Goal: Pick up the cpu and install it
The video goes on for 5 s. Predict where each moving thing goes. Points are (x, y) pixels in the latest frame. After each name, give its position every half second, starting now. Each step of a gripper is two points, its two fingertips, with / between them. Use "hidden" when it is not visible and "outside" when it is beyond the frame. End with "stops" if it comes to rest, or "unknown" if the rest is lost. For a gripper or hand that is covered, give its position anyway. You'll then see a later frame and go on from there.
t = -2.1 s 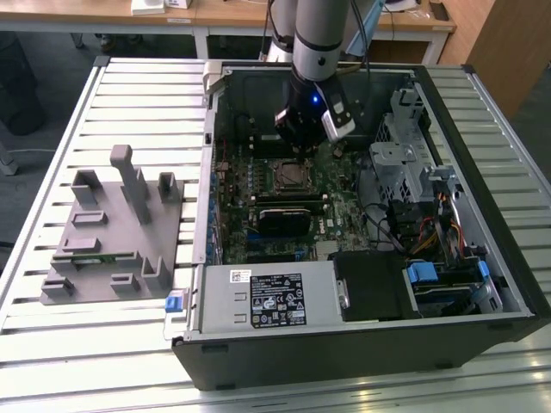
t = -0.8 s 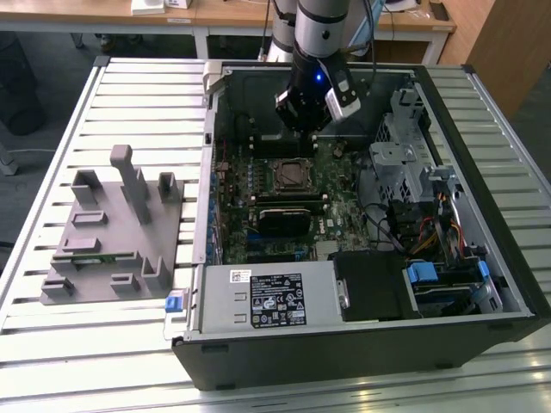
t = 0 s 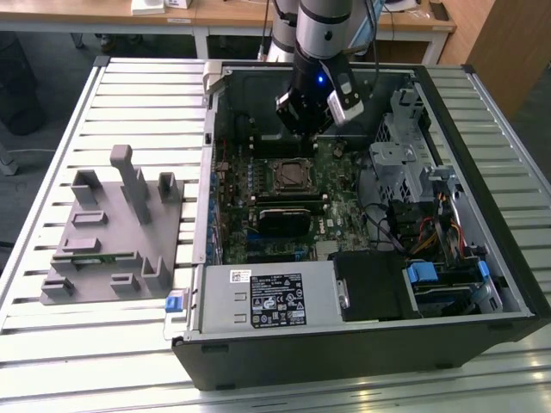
black robot gripper: (302, 149)/(307, 149) (302, 157)/(307, 157) (302, 163)/(306, 163) (299, 168)/(303, 168) (297, 173)/(302, 173) (296, 178)/(300, 178) (291, 180)/(296, 180) (289, 182)/(293, 182) (288, 185)/(292, 185) stops

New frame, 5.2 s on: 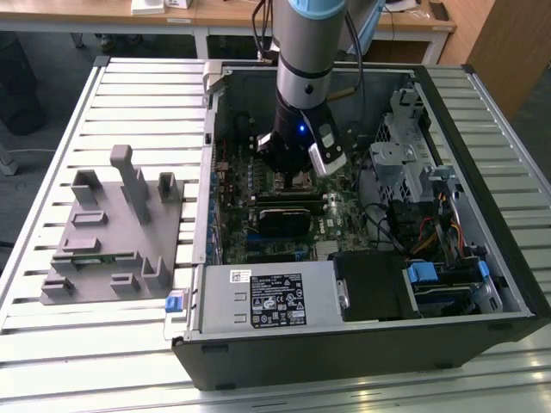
black robot gripper: (286, 188)/(290, 188) (284, 190)/(289, 190) (283, 192)/(287, 192) (281, 193)/(285, 193) (280, 195)/(284, 195) (278, 196)/(283, 196) (277, 196)/(281, 196) (276, 197)/(280, 197) stops

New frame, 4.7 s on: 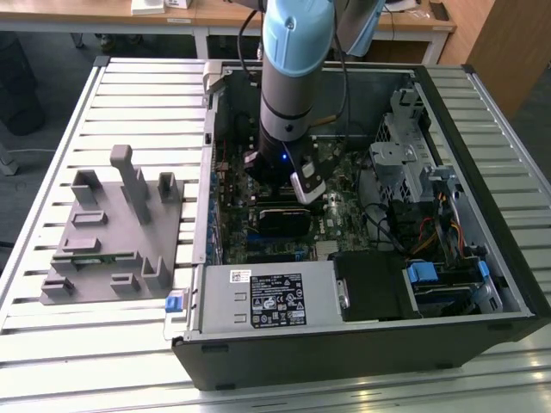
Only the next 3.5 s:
black robot gripper: (273, 198)/(277, 198) (272, 197)/(277, 197) (272, 196)/(276, 196) (271, 195)/(275, 195) (271, 192)/(275, 192) (271, 189)/(275, 189) (271, 185)/(275, 185) (270, 182)/(275, 182)

